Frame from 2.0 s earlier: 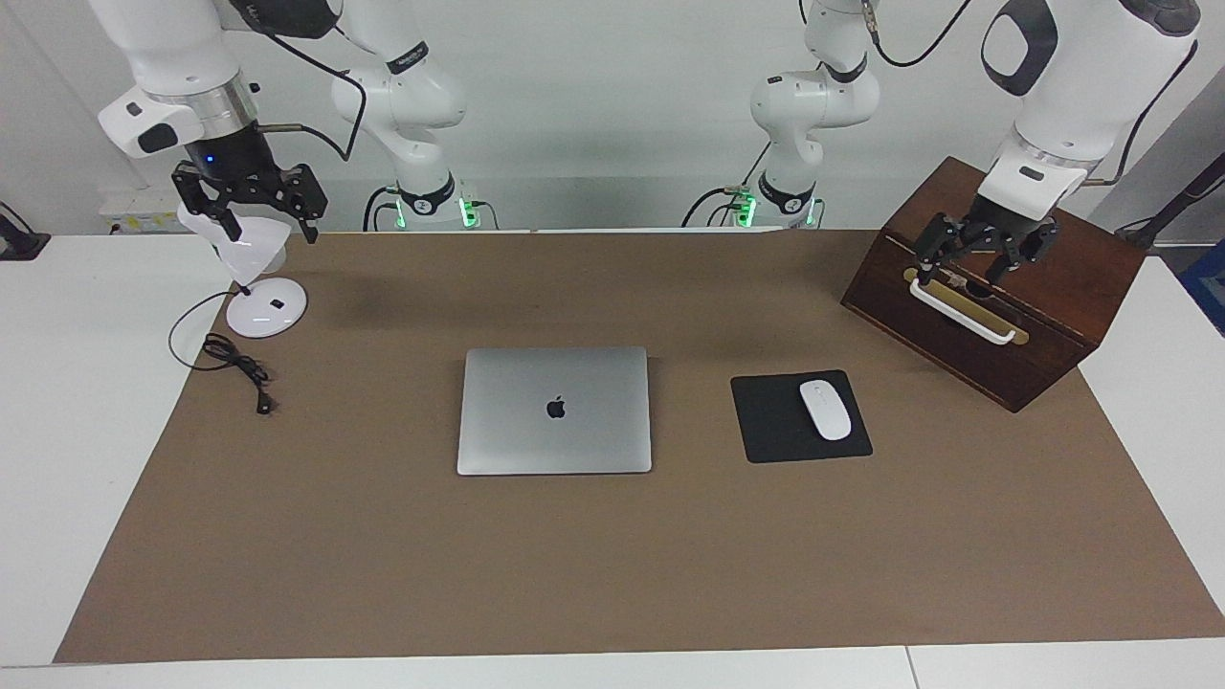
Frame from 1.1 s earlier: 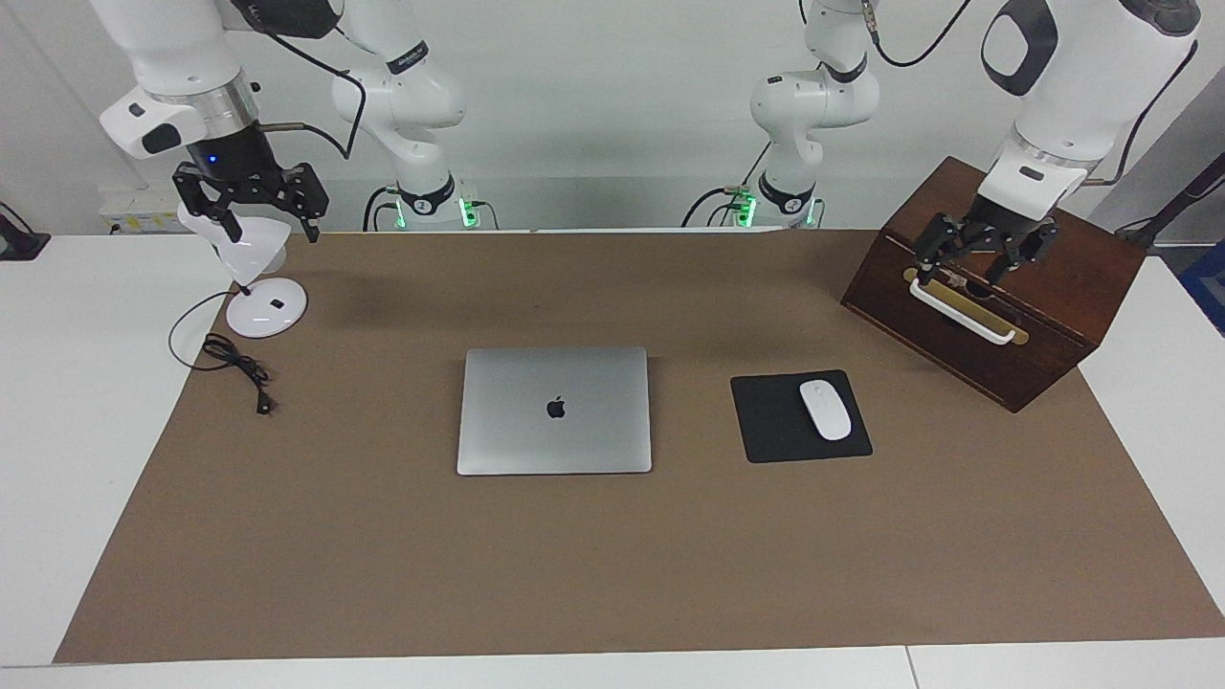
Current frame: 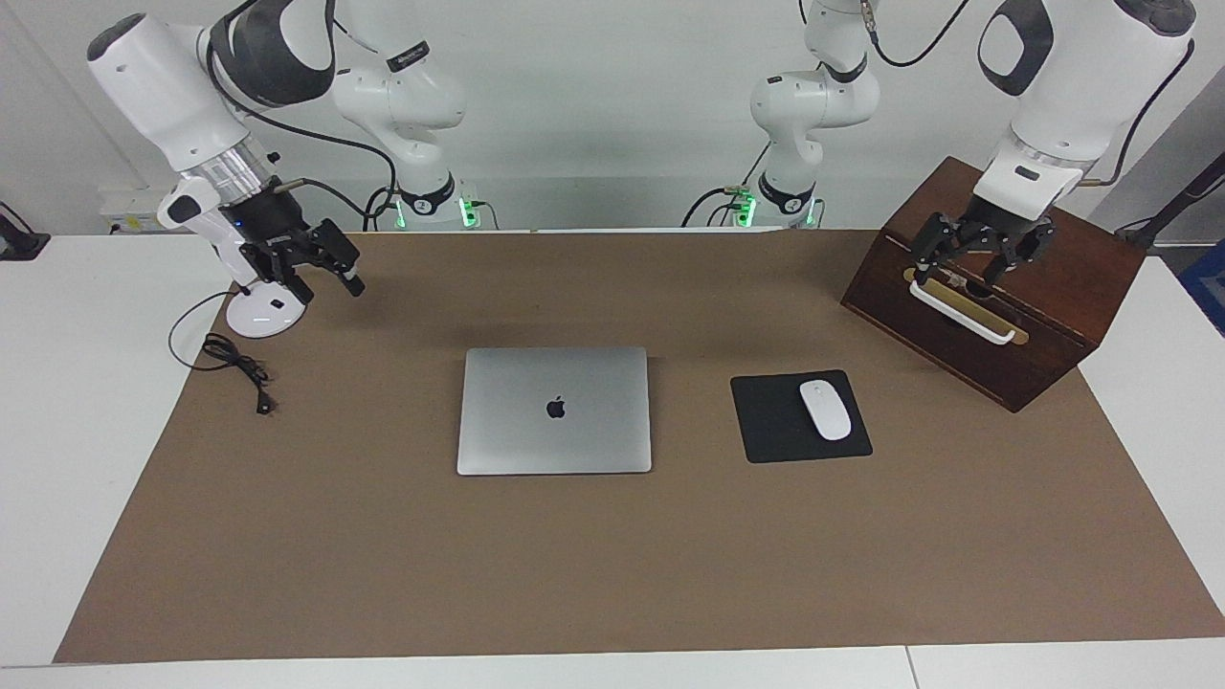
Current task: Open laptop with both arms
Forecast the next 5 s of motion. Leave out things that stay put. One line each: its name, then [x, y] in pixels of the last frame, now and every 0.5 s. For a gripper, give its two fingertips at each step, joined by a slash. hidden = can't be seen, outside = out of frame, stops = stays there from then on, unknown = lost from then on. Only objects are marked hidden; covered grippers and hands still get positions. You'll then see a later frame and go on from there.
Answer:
robot's left gripper: [923, 279]/[986, 278] [925, 284]/[982, 284] [953, 291]/[955, 291] [909, 322]/[909, 322] [830, 332]/[831, 332] [780, 337]/[780, 337] [727, 341]/[728, 341] [691, 341]/[691, 341] [670, 338]/[671, 339] [652, 345]/[653, 345] [641, 352]/[641, 352]
robot's right gripper: [313, 300]/[360, 293] [404, 302]/[434, 296] [471, 290]/[495, 288] [493, 294]/[511, 298] [520, 299]/[537, 308] [521, 306]/[538, 319] [519, 312]/[537, 326] [521, 314]/[539, 328] [521, 320]/[539, 334] [517, 325]/[535, 340] [514, 327]/[533, 342]

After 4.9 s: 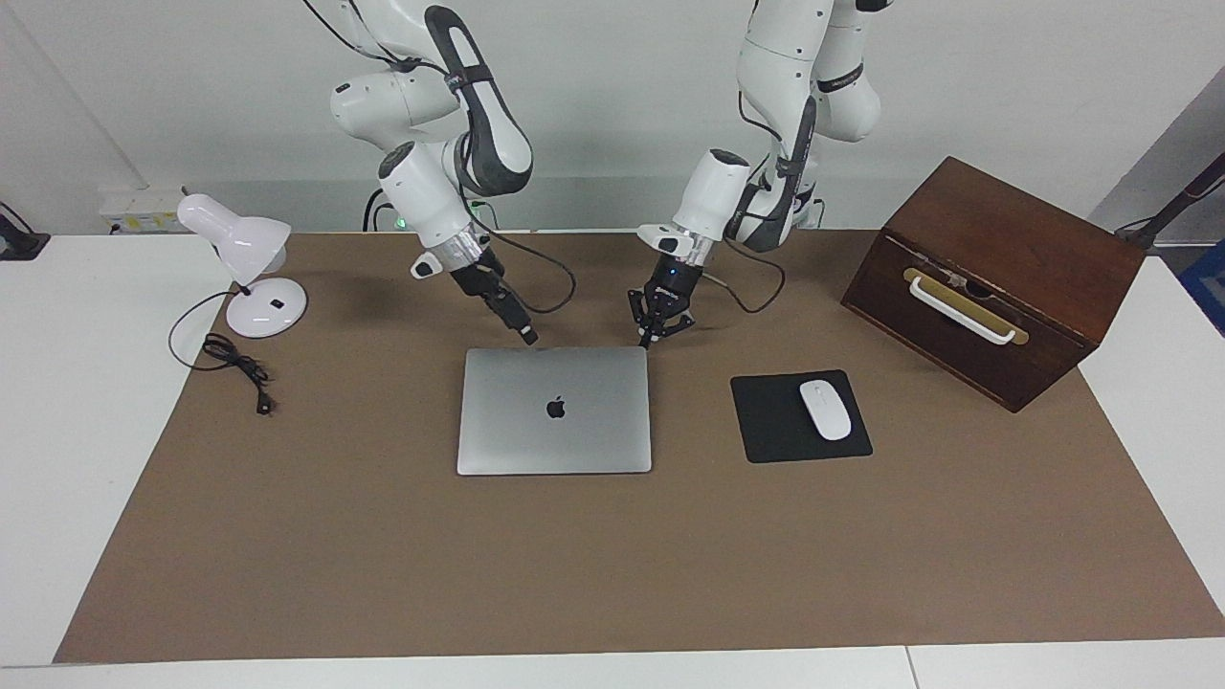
robot's right gripper: [514, 327]/[533, 342] [514, 327]/[533, 342] [514, 327]/[532, 342] [514, 329]/[533, 344] [516, 340]/[534, 355] [516, 354]/[534, 371] [518, 358]/[537, 375] [525, 367]/[543, 382] [537, 371]/[555, 383] [529, 399]/[546, 409] [523, 417]/[538, 428]

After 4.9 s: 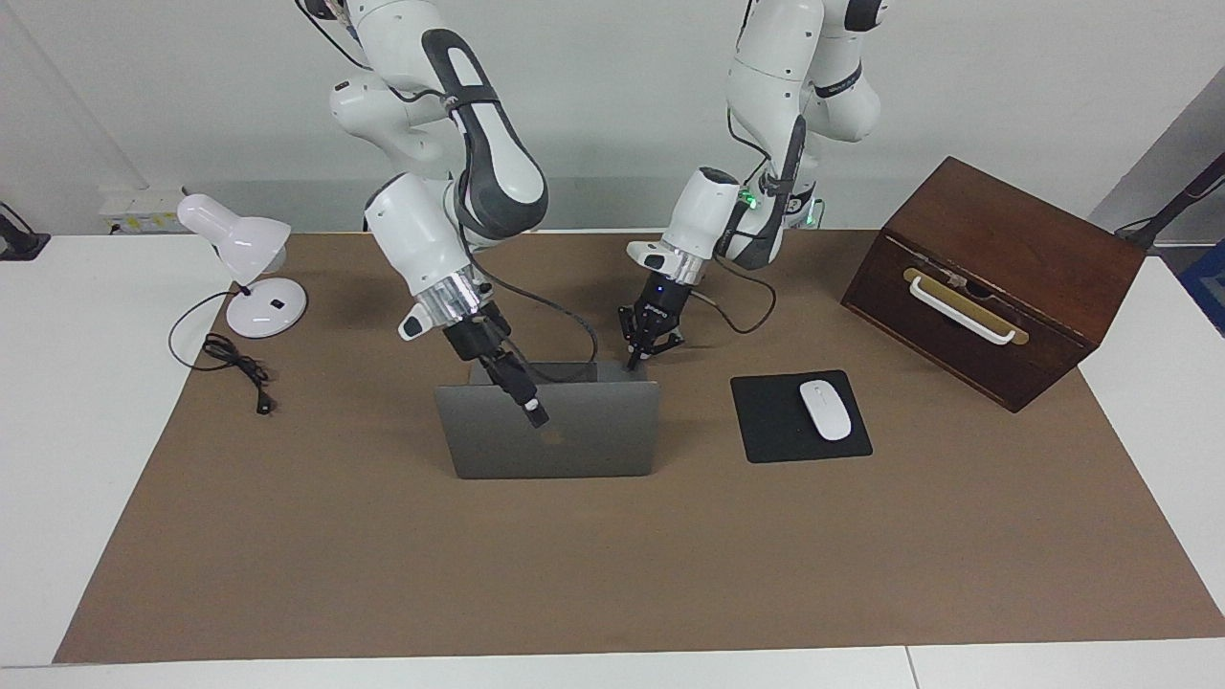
robot's left gripper: [631, 369]/[631, 369] [631, 369]/[631, 369] [631, 369]/[631, 369] [631, 369]/[631, 369] [631, 369]/[631, 369] [632, 372]/[633, 372] [636, 383]/[636, 383] [637, 387]/[638, 387] [661, 387]/[661, 387] [700, 392]/[701, 392] [805, 386]/[806, 386]
robot's right gripper: [525, 412]/[541, 423] [520, 426]/[534, 437] [518, 436]/[531, 447] [522, 448]/[536, 459] [554, 426]/[567, 436] [570, 366]/[572, 360] [402, 337]/[405, 287] [150, 352]/[172, 292] [129, 294]/[206, 266] [198, 212]/[278, 202] [255, 208]/[322, 208]

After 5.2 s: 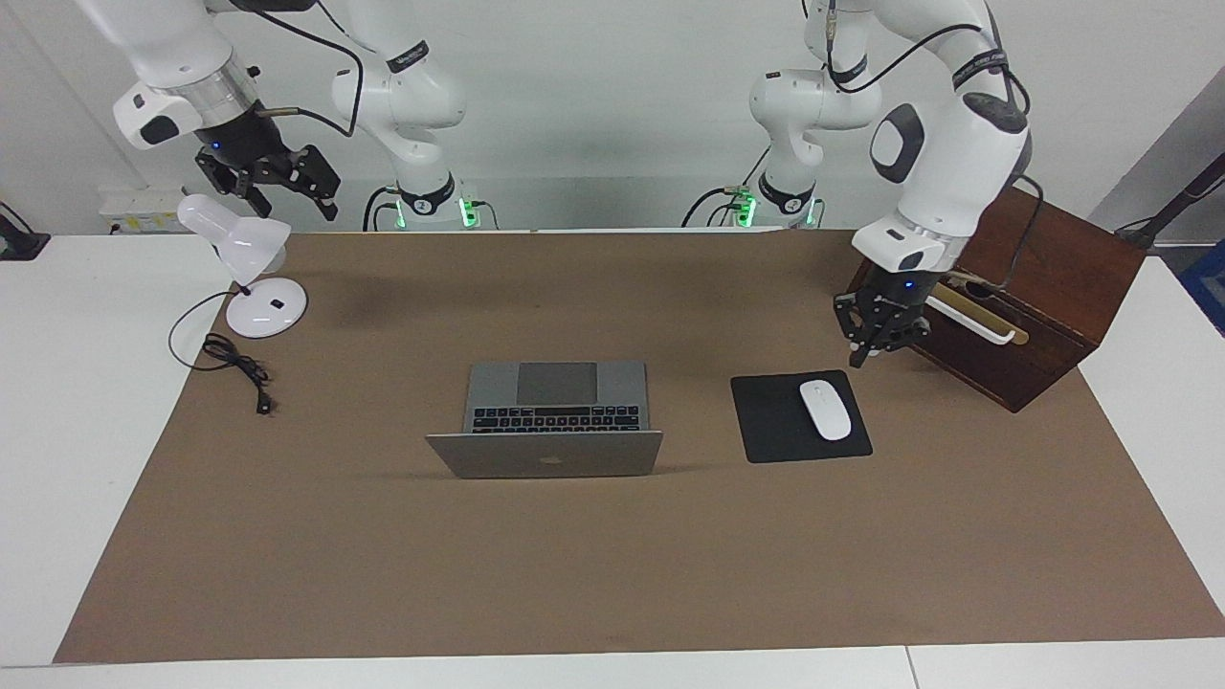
robot's left gripper: [860, 361]/[860, 361] [902, 317]/[949, 323] [931, 270]/[998, 275] [940, 238]/[1005, 237] [958, 242]/[1018, 234] stops
robot's right gripper: [269, 214]/[330, 216] [274, 243]/[334, 248] [250, 248]/[313, 258] [253, 246]/[316, 256] [252, 251]/[317, 257] [251, 254]/[317, 258] [258, 255]/[323, 258] [276, 257]/[341, 261] [272, 264]/[337, 268] [256, 266]/[324, 271] [238, 269]/[309, 273]

